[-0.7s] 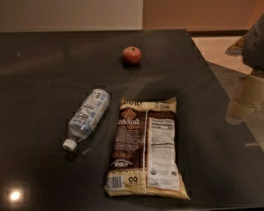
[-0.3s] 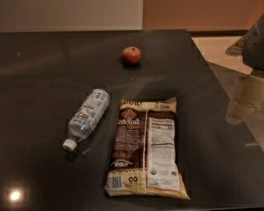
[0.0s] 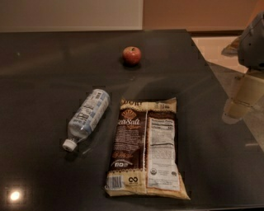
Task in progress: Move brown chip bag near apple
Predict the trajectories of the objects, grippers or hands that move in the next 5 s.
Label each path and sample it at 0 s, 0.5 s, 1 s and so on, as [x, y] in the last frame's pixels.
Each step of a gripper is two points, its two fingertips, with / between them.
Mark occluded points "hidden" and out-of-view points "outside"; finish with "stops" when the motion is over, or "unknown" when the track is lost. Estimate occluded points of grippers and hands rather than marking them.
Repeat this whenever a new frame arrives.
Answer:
brown chip bag: [146, 148] [146, 148] [146, 148] [146, 148] [146, 148] [146, 147] [146, 146] [145, 145] [147, 134] [149, 118] [150, 101]
robot gripper: [228, 121]/[224, 53] [207, 124]/[202, 65] [187, 126]/[184, 73] [173, 126]/[171, 79] [164, 128]/[162, 84] [158, 128]/[157, 90] [156, 121]/[156, 97] [153, 115]/[154, 103] [152, 102]/[153, 96] [152, 88]/[153, 82] [153, 75]/[154, 69]

